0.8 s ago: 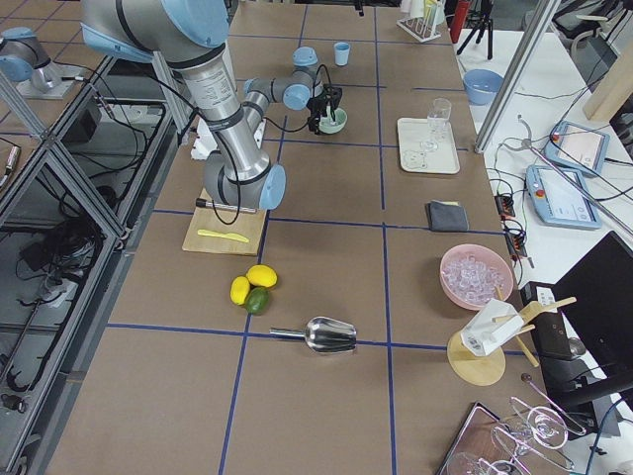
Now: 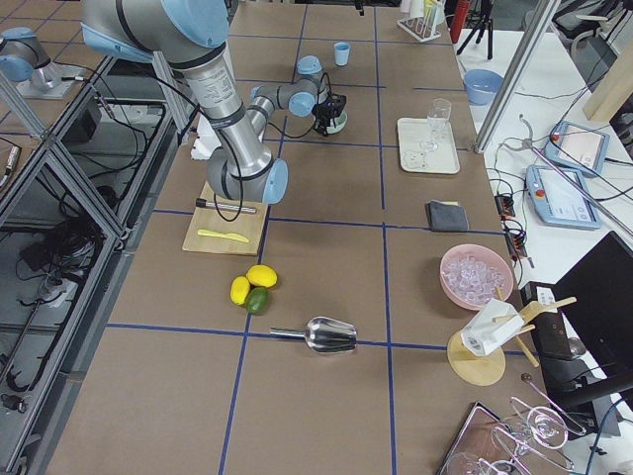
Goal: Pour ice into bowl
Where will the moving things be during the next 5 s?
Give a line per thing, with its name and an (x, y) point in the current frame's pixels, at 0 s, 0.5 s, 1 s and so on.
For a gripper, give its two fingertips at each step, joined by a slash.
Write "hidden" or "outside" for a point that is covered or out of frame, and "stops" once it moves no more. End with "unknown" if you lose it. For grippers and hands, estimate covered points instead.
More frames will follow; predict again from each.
light green bowl: (332, 121) (334, 115) (334, 143) (334, 174) (334, 204) (334, 218) (333, 233) (333, 238) (333, 242) stops
robot's right gripper: (329, 128)/(324, 137) (327, 127)/(326, 128) (334, 128)/(333, 129) (339, 163)/(339, 164) (334, 220)/(334, 222) (330, 253)/(330, 254) (330, 256)/(330, 258) (331, 258)/(330, 259) (331, 255)/(329, 263) (333, 243)/(328, 268) (338, 246)/(333, 274)

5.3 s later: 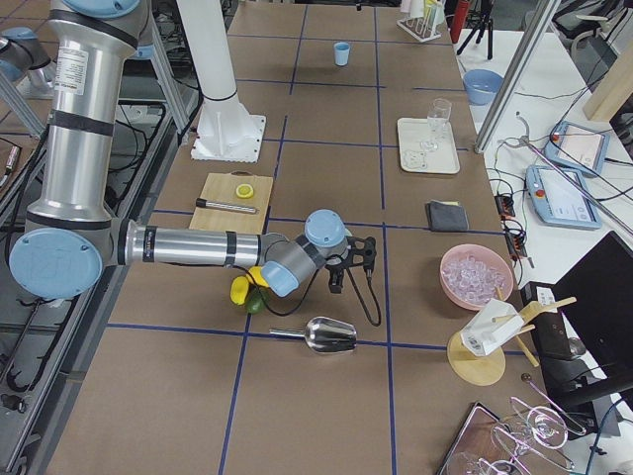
robot's left gripper: (362, 2)/(358, 10) outside/(361, 2) outside/(360, 0) outside outside outside outside stops
robot's right gripper: (343, 256)/(340, 285) (354, 275)/(358, 306) (365, 270)/(373, 303) (366, 265)/(375, 297) (368, 263)/(377, 296) (368, 261)/(376, 293) (368, 261)/(377, 292) (369, 259)/(377, 290) (369, 258)/(377, 289) (352, 279)/(358, 312) (340, 290)/(345, 323)

